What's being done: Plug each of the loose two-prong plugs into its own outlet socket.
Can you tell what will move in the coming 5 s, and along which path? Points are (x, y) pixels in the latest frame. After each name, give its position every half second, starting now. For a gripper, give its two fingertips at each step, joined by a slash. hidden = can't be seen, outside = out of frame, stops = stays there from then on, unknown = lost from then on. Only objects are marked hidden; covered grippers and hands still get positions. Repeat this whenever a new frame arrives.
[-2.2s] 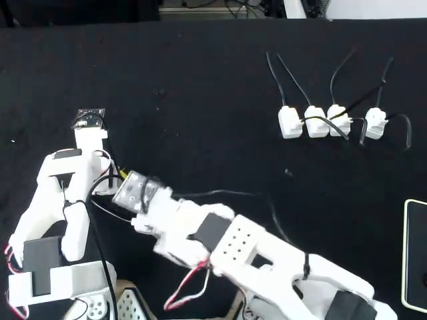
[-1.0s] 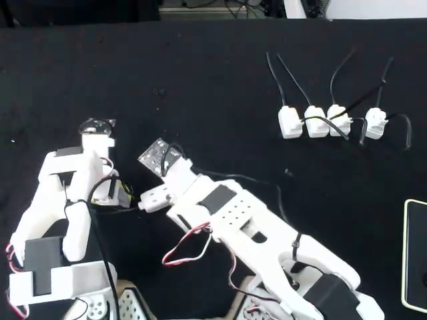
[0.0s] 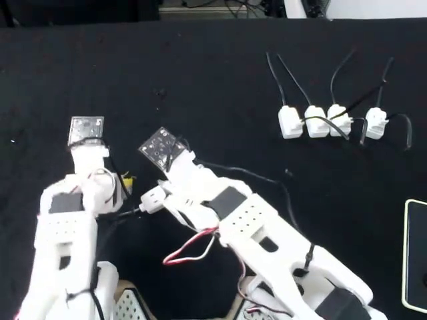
left gripper: (132, 180)/(110, 193) (133, 175)/(122, 190) (133, 173)/(125, 189) (136, 173)/(128, 190) (139, 173)/(131, 191) (142, 173)/(133, 191) (142, 174)/(133, 191) (143, 174)/(133, 191) (124, 183)/(111, 195) (122, 192)/(108, 201) (135, 195)/(119, 205)
right gripper: (160, 195)/(168, 183) (146, 198)/(156, 186) (143, 197)/(153, 185) (144, 198)/(154, 186) (145, 200)/(155, 188) (146, 201)/(156, 189) (146, 202)/(156, 189) (146, 202)/(157, 189) (158, 200)/(168, 187) (164, 202)/(174, 189) (169, 203)/(179, 189)

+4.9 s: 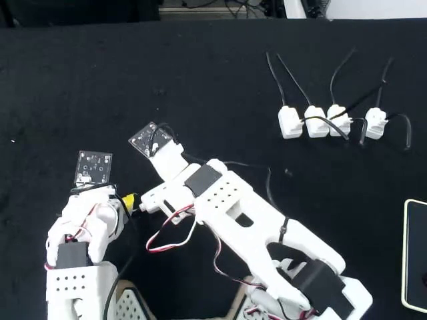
white outlet socket with black cord: (157, 197) (157, 197) (180, 200) (189, 202) stops
white two-prong plug with black cord: hidden (183, 191) (200, 187) (204, 188) (201, 191) (199, 191) stops
left gripper: (134, 195)/(119, 205) (136, 198)/(120, 208) (161, 197)/(146, 208) (143, 193)/(126, 206) (123, 195)/(105, 206) stops
right gripper: (167, 204)/(177, 190) (179, 198)/(188, 184) (196, 193)/(206, 181) (200, 194)/(211, 182) (197, 197)/(207, 185) stops

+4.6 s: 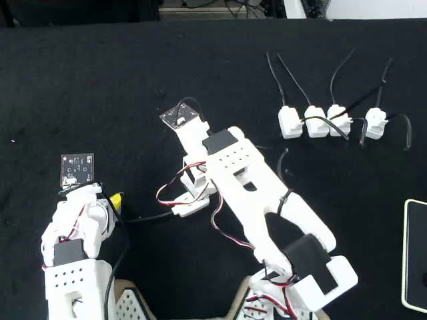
white outlet socket with black cord: (190, 203) (191, 204) (191, 204) (191, 205) (191, 206) (190, 206) (191, 187) (219, 149) (260, 114) (266, 117) (266, 118)
white two-prong plug with black cord: (199, 192) (198, 193) (197, 195) (196, 198) (195, 201) (195, 201) (194, 184) (222, 146) (262, 110) (268, 113) (269, 114)
left gripper: (121, 194)/(105, 204) (121, 194)/(105, 204) (121, 194)/(105, 204) (108, 191)/(92, 204) (96, 189)/(81, 203) stops
right gripper: (195, 198)/(205, 185) (194, 199)/(204, 187) (193, 201)/(203, 188) (195, 209)/(198, 192) (197, 215)/(195, 195) (197, 215)/(193, 196) (192, 196)/(197, 179) (215, 153)/(229, 142) (252, 113)/(271, 109) (258, 115)/(276, 112) (257, 116)/(277, 113)

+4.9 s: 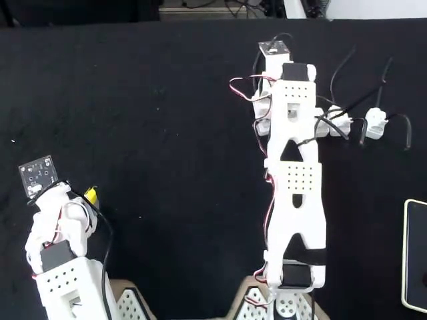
left gripper: (94, 188)/(80, 203) (94, 188)/(80, 203) (94, 188)/(80, 203) (93, 190)/(80, 203) (91, 194)/(80, 205) (95, 196)/(86, 206) (104, 204)/(94, 211) (107, 212)/(97, 216) (108, 211)/(97, 215) (115, 215)/(104, 218) (122, 219)/(110, 222)
right gripper: (258, 117)/(277, 113) (255, 115)/(277, 112) (251, 113)/(277, 110) (252, 115)/(279, 111) (255, 118)/(282, 113) (261, 143)/(286, 138) (263, 175)/(284, 172) (252, 192)/(268, 188) (250, 199)/(265, 196) (250, 210)/(264, 207) (250, 221)/(263, 219)

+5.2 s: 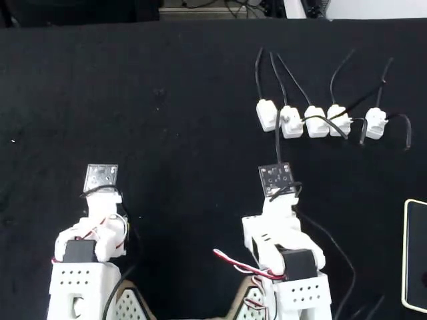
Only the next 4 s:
left gripper: (126, 221)/(113, 223) (126, 214)/(113, 217) (124, 205)/(112, 211) stops

